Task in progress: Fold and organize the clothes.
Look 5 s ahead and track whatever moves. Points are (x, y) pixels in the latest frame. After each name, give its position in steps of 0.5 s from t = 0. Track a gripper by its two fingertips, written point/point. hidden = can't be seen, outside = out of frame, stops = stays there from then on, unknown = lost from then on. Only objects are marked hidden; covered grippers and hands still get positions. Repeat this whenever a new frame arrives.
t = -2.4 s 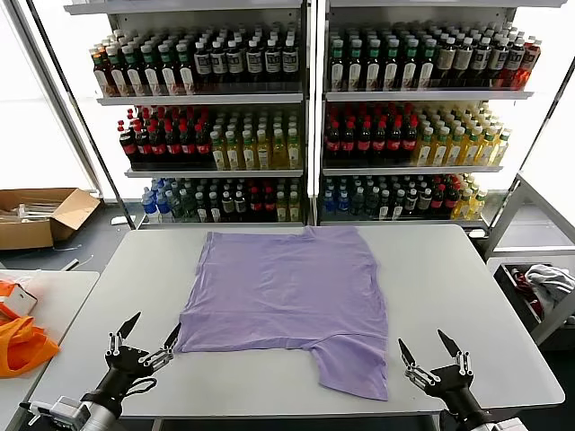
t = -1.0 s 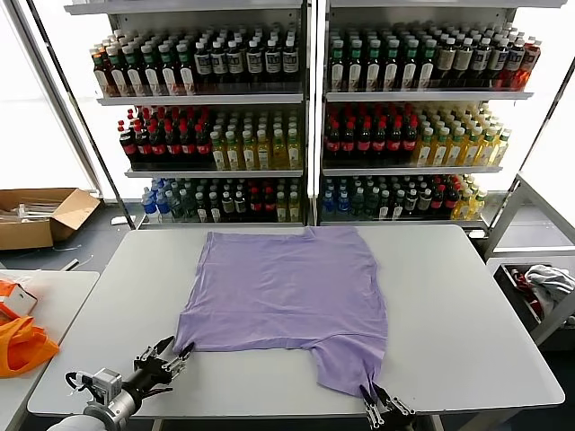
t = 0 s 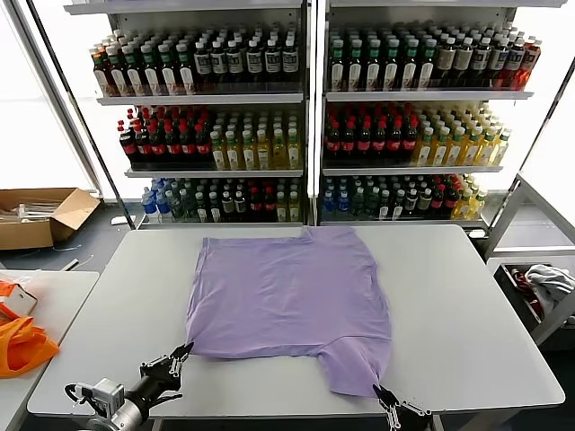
purple T-shirt: (292, 304) (293, 311) (291, 299) (287, 287) (287, 285) (287, 285) (287, 285) (287, 288) (291, 303) (294, 318) (296, 328)
robot's left gripper: (194, 344)/(196, 345) (191, 349)/(193, 350) (196, 327)/(198, 327) (193, 302)/(195, 302) (175, 294)/(192, 298) (176, 311)/(207, 318) (181, 311)/(209, 317) (197, 317)/(208, 319) (197, 328)/(199, 329) (197, 352)/(200, 353) (187, 369)/(198, 372)
robot's right gripper: (381, 392)/(379, 393) (383, 367)/(380, 368) (388, 311)/(385, 312) (365, 275)/(363, 275) (370, 272)/(352, 276) (397, 305)/(363, 312) (388, 323)/(368, 326) (377, 329)/(374, 329) (382, 343)/(380, 343) (399, 377)/(396, 377) (408, 383)/(399, 386)

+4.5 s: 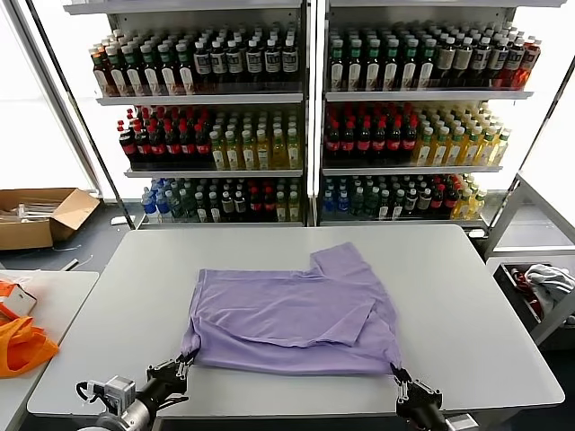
purple T-shirt: (294, 318) (296, 328) (297, 337) (297, 337) (297, 337) (297, 336) (297, 332) (297, 331) (297, 335) (300, 346) (301, 352)
robot's left gripper: (197, 352)/(200, 353) (187, 369)/(198, 372) (160, 348)/(191, 359) (167, 315)/(198, 328) (178, 285)/(206, 294) (190, 279)/(213, 285) (205, 286)/(213, 288) (208, 279)/(210, 279) (206, 285)/(207, 286) (206, 331)/(208, 331) (191, 324)/(206, 332)
robot's right gripper: (399, 377)/(396, 377) (408, 383)/(399, 386) (435, 344)/(403, 353) (412, 285)/(381, 295) (379, 255)/(352, 263) (361, 256)/(338, 264) (350, 259)/(342, 262) (345, 254)/(344, 254) (368, 267)/(366, 267) (384, 313)/(382, 314) (410, 296)/(392, 300)

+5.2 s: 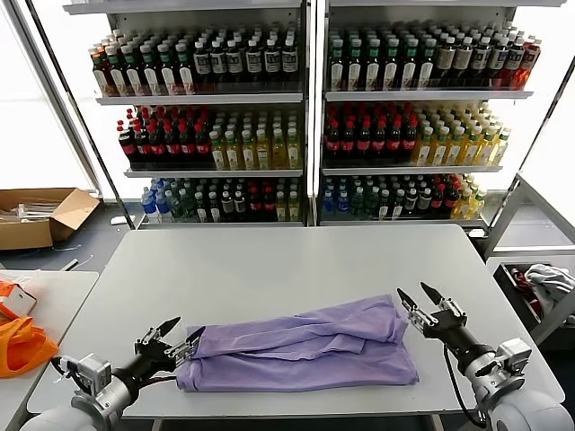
purple T-shirt: (301, 352) (301, 352) (301, 352) (298, 350) (265, 345) (205, 336) (230, 339) (237, 341) (239, 343) (242, 343) (244, 343)
robot's left gripper: (181, 319)/(205, 327) (172, 330)/(209, 332) (182, 349)/(215, 347) (197, 349)/(208, 348) (164, 324)/(167, 325) (114, 284)/(117, 284) (217, 294)/(219, 295) (268, 315)/(274, 318) (262, 307)/(287, 318) (197, 298)/(230, 308) (188, 321)/(218, 329)
robot's right gripper: (431, 282)/(403, 287) (463, 292)/(424, 296) (463, 288)/(423, 293) (465, 286)/(424, 290) (465, 282)/(424, 287) (466, 286)/(424, 291) (469, 290)/(427, 295) (469, 292)/(426, 297) (467, 290)/(424, 295) (455, 288)/(413, 294) (452, 289)/(410, 296)

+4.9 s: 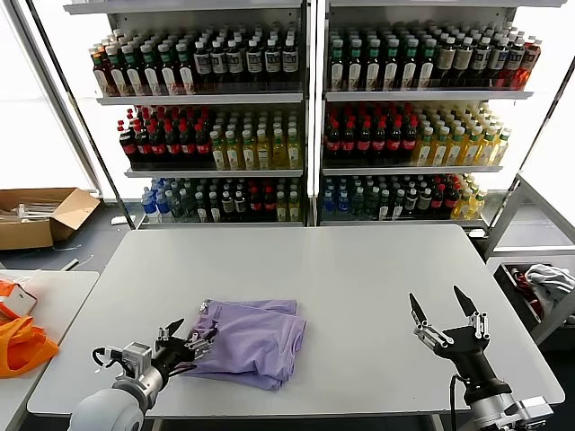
purple T-shirt: (243, 343) (248, 343) (230, 342) (188, 339) (126, 330) (191, 329) (220, 332) (240, 336) (260, 341) (264, 339) (304, 332)
robot's left gripper: (186, 320)/(218, 328) (205, 329)/(217, 332) (209, 326)/(211, 327) (151, 316)/(154, 316) (89, 290)/(92, 290) (223, 300)/(225, 300) (317, 320)/(322, 319) (292, 281)/(313, 276) (230, 261)/(258, 255) (208, 257)/(237, 249) (200, 257)/(229, 248)
robot's right gripper: (451, 289)/(409, 296) (458, 289)/(416, 295) (459, 290)/(417, 295) (450, 291)/(410, 296) (444, 299)/(405, 304) (435, 309)/(397, 314) (418, 315)/(381, 319) (366, 335)/(334, 339) (309, 341)/(287, 344) (299, 339)/(295, 340) (343, 336)/(341, 336)

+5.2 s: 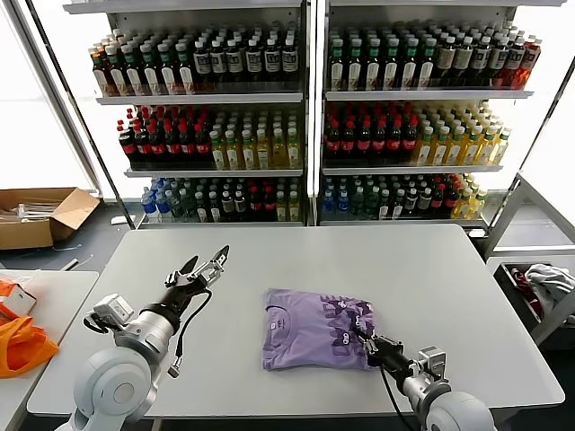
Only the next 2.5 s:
robot's left gripper: (200, 256)/(228, 247) (202, 259)/(230, 250) (190, 263)/(220, 255) (183, 277)/(213, 268) (180, 276)/(211, 268) (158, 275)/(192, 270)
robot's right gripper: (357, 331)/(353, 332) (395, 306)/(372, 312) (379, 278)/(344, 287) (340, 317)/(307, 328) (366, 278)/(330, 286) (464, 276)/(423, 278)

